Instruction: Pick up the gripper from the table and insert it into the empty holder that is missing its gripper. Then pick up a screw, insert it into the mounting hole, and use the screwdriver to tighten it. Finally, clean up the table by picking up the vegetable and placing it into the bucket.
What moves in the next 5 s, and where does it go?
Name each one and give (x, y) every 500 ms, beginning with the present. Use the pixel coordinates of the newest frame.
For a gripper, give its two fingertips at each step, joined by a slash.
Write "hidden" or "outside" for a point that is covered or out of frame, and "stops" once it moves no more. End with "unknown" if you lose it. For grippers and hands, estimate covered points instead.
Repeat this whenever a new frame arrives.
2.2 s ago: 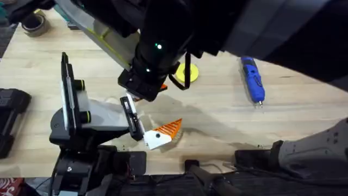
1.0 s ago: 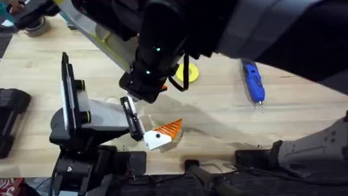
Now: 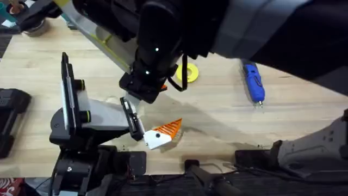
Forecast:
small black screw: hidden hidden hidden hidden (140, 88) (140, 88) (143, 96) (146, 103) stops
robot's left gripper: (168, 90)/(181, 119) (168, 89)/(181, 118) (168, 90)/(181, 119) (168, 90)/(181, 119) (168, 90)/(181, 119) (168, 90)/(181, 119) (172, 98)/(177, 109) (174, 103)/(174, 103) stops
robot's right gripper: (138, 94)/(141, 88) (134, 100)/(153, 72) (136, 81)/(159, 52) (164, 80)/(183, 50) (196, 92)/(201, 64) (200, 94)/(201, 65) (199, 94)/(201, 65) (208, 74)/(225, 56) (260, 48)/(297, 38) (256, 57)/(288, 53) (242, 68)/(268, 62)

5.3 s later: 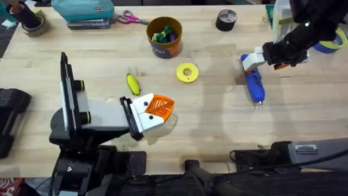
blue electric screwdriver: (253, 79) (253, 79) (253, 79) (253, 79) (253, 79) (258, 67) hidden hidden hidden hidden (129, 6)
robot's right gripper: (248, 71)/(273, 68) (242, 74)/(266, 71) (239, 71)/(262, 68) (237, 73)/(257, 70) (240, 74)/(256, 71) (250, 73)/(250, 73) (264, 1)/(264, 1) outside outside outside outside

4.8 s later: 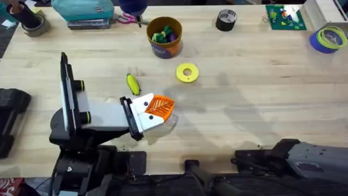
blue electric screwdriver: (132, 3) (125, 11) (117, 19) (113, 24) (115, 30) (119, 35) (120, 39) (122, 42) (121, 45) (119, 47) (119, 48)
robot's right gripper: outside outside outside outside outside (87, 8)/(87, 8) (96, 24)/(96, 24) (106, 41)/(106, 41) (108, 46)/(108, 46) (104, 52)/(104, 52) (104, 53)/(104, 53)

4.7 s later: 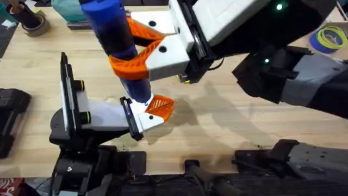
blue electric screwdriver: (119, 47) (119, 49) (120, 51) (119, 53) (120, 54) (120, 54) (120, 55) (120, 56) (121, 57) (117, 45) (142, 25)
robot's right gripper: (104, 52)/(104, 52) (107, 57)/(107, 57) (106, 58)/(106, 58) (106, 60)/(106, 60) (106, 61)/(106, 61) (106, 62)/(106, 62) (107, 63)/(107, 63) (107, 63)/(107, 63) (107, 64)/(107, 64) (107, 63)/(107, 63) outside

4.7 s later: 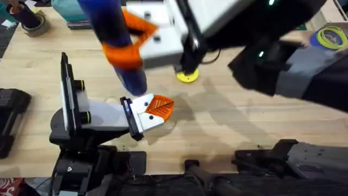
blue electric screwdriver: (115, 37) (160, 17) (201, 14) (225, 38) (230, 57) stops
yellow toy corn: hidden hidden (133, 84) (133, 84) (133, 84) (133, 84) (133, 84) (133, 84) (133, 84) (133, 84) (134, 63)
small black screw: (146, 103) (146, 103) (146, 103) (146, 103) (143, 97) (140, 88) hidden hidden hidden hidden hidden
robot's left gripper: (174, 103)/(174, 103) (174, 103)/(174, 103) (174, 103)/(174, 103) (174, 103)/(174, 103) (173, 102)/(175, 105) (163, 83)/(179, 111) (137, 57)/(160, 73) (121, 59)/(143, 59) (116, 84)/(141, 77) (129, 88)/(143, 82) (136, 74)/(136, 74)
robot's right gripper: (98, 39)/(98, 39) outside outside (213, 39)/(213, 39) (221, 63)/(220, 53) (225, 41)/(233, 13) outside (249, 38)/(282, 31) (251, 44)/(284, 37) stops

